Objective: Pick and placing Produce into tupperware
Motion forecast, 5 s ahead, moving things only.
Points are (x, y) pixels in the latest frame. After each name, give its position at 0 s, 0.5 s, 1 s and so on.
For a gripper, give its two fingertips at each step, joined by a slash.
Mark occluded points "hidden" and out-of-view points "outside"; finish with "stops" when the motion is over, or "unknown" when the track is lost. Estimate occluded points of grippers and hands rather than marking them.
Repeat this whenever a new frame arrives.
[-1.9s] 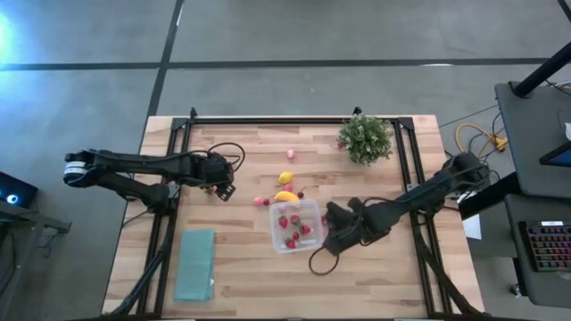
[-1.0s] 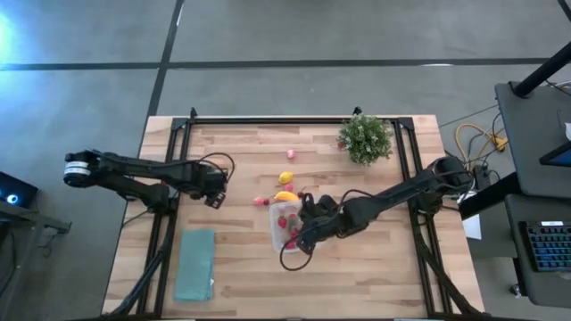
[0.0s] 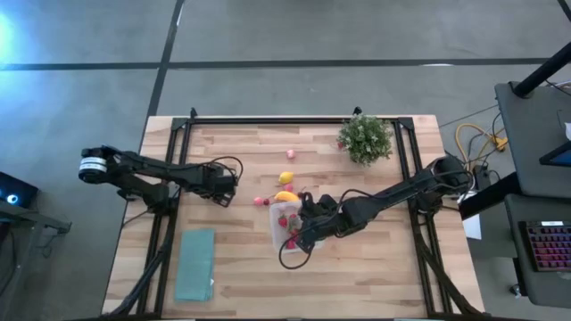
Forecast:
red strawberry: hidden hidden (275, 212) (280, 222) (283, 233) (279, 235) stops
robot's left gripper: (208, 188)/(217, 193) (215, 188)/(221, 191) (266, 202)/(269, 208) (283, 221)/(285, 229) (281, 214)/(282, 228) (275, 208)/(276, 222) (275, 203)/(276, 217) (276, 195)/(277, 210) stops
robot's right gripper: (297, 229)/(306, 216) (299, 229)/(307, 216) (308, 219)/(318, 207) (342, 217)/(352, 204) (349, 232)/(359, 217) (338, 225)/(344, 211) (336, 225)/(338, 210) (335, 224)/(336, 212) (334, 221)/(336, 213) (336, 221)/(337, 216) (306, 223)/(308, 217)

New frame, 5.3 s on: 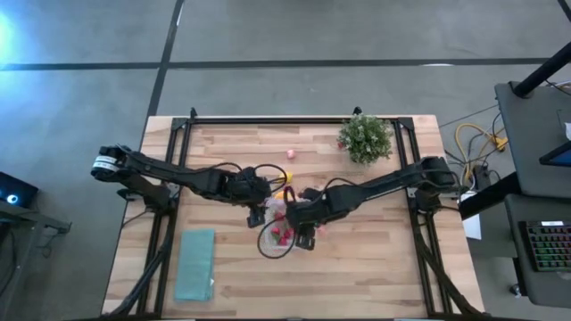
pink radish: hidden hidden hidden (260, 201) (260, 200) (260, 199) (264, 203) (274, 215) (281, 223) stops
robot's left gripper: (265, 192)/(268, 206) (253, 197)/(254, 211) (256, 193)/(257, 207) (260, 194)/(260, 207) (260, 197)/(261, 208) (259, 197)/(259, 201) (271, 201)/(271, 206) (284, 213)/(284, 221) (269, 205)/(270, 218) (260, 199)/(262, 212) (255, 199)/(257, 211)
robot's right gripper: (297, 229)/(300, 219) (303, 199)/(310, 183) (311, 176)/(321, 161) (311, 178)/(321, 164) (313, 179)/(323, 166) (321, 198)/(329, 185) (335, 225)/(341, 211) (335, 225)/(343, 211) (334, 223)/(343, 208) (332, 224)/(343, 210) (324, 220)/(339, 211)

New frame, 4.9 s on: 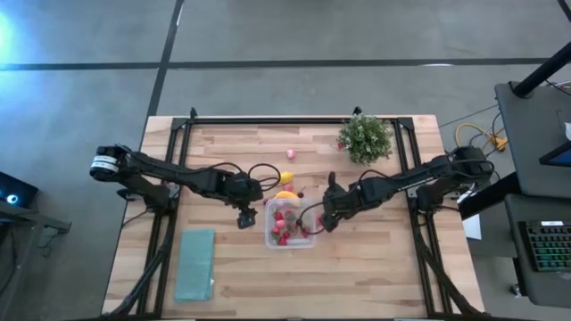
red strawberry: (321, 218) (321, 219) (321, 219) hidden hidden hidden hidden hidden hidden (288, 214) (282, 211)
robot's right gripper: (325, 221)/(338, 210) (327, 227)/(337, 214) (327, 227)/(332, 210) (327, 225)/(330, 209) (321, 224)/(324, 212) (326, 224)/(328, 212) (325, 222)/(327, 213) (323, 215)/(326, 206) (298, 217)/(301, 208) (295, 224)/(299, 210) (322, 178)/(331, 163)

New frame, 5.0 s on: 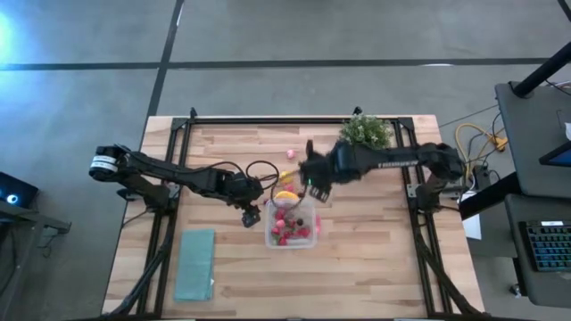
dark red cherry: (266, 202) (266, 202) (266, 202) (266, 202) (266, 202) (266, 201) (265, 201) (265, 201) (265, 201) (264, 201) (265, 187)
robot's left gripper: (256, 199)/(260, 210) (255, 198)/(260, 210) (257, 192)/(261, 204) (259, 195)/(259, 207) (263, 198)/(263, 210) (267, 196)/(267, 207) (268, 197)/(268, 204) (267, 198)/(267, 205) (270, 199)/(270, 205) (267, 200)/(267, 203) (266, 187)/(266, 189)
robot's right gripper: (322, 178)/(331, 163) (323, 135)/(334, 124) (324, 134)/(328, 120) (319, 124)/(326, 111) (315, 121)/(324, 108) (313, 123)/(322, 110) stops

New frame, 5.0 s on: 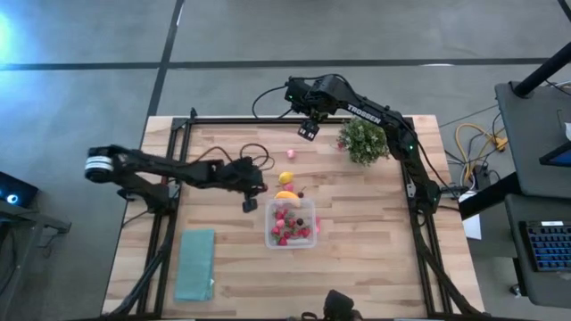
dark red cherry: (265, 187) (276, 211) (276, 222) stops
robot's left gripper: (266, 187)/(266, 189) (276, 210)/(276, 213) (280, 200)/(280, 211) (276, 175)/(278, 186) (276, 174)/(277, 186) (276, 174)/(277, 186) (276, 174)/(277, 186) (276, 173)/(277, 185) (276, 173)/(277, 184) (268, 175)/(270, 186) (255, 175)/(257, 186)
robot's right gripper: (312, 127)/(319, 113) (313, 127)/(319, 112) (326, 126)/(334, 113) (334, 141)/(341, 128) (341, 152)/(346, 140) (339, 150)/(342, 140) (340, 150)/(343, 141) (342, 147)/(344, 142) (341, 146)/(343, 141) (311, 148)/(313, 143) (304, 189)/(306, 184)

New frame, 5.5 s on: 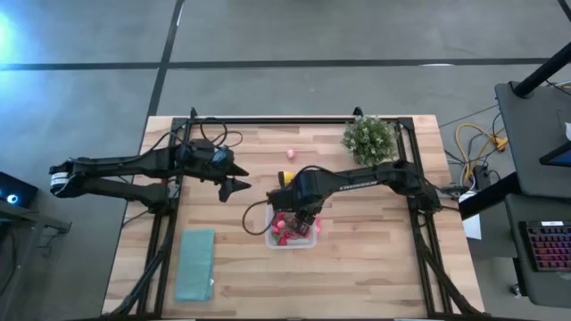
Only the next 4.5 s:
robot's left gripper: (248, 174)/(250, 184) (247, 176)/(250, 186) (251, 181)/(254, 191) (252, 181)/(254, 191) (251, 181)/(254, 192) (252, 181)/(254, 191) (252, 180)/(254, 191) (254, 181)/(257, 192) (259, 180)/(262, 191) (259, 179)/(261, 190)
robot's right gripper: (309, 215)/(313, 208) (293, 210)/(303, 197) (326, 214)/(334, 200) (335, 236)/(343, 224) (325, 240)/(332, 229) (318, 235)/(324, 224) (315, 234)/(320, 222) (314, 234)/(320, 223) stops

